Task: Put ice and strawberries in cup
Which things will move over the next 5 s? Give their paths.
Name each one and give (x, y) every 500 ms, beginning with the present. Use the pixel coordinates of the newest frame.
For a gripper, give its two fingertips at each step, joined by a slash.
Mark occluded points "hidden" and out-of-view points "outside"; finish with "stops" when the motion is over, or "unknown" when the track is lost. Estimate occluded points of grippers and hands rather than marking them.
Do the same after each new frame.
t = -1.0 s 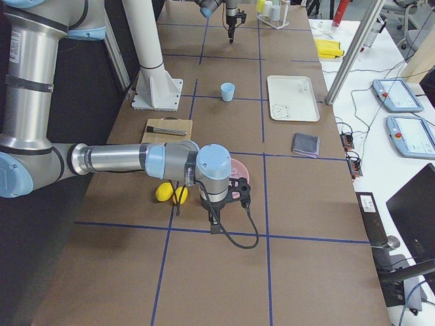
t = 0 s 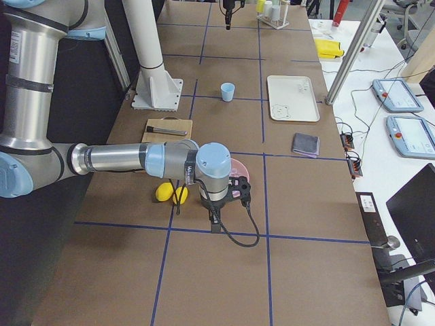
red strawberry: (228, 29) (227, 28) (225, 28) (223, 44) (223, 58) (225, 70) (228, 83) hidden hidden hidden hidden
robot's left gripper: (229, 28)/(228, 31) (229, 23)/(228, 26) (226, 28)/(225, 30) (221, 43)/(221, 46) (226, 58)/(226, 61) (231, 77)/(231, 80) (229, 81)/(229, 84) (228, 75)/(229, 85) (235, 62)/(235, 71) (249, 34)/(246, 41) (252, 4)/(249, 10)

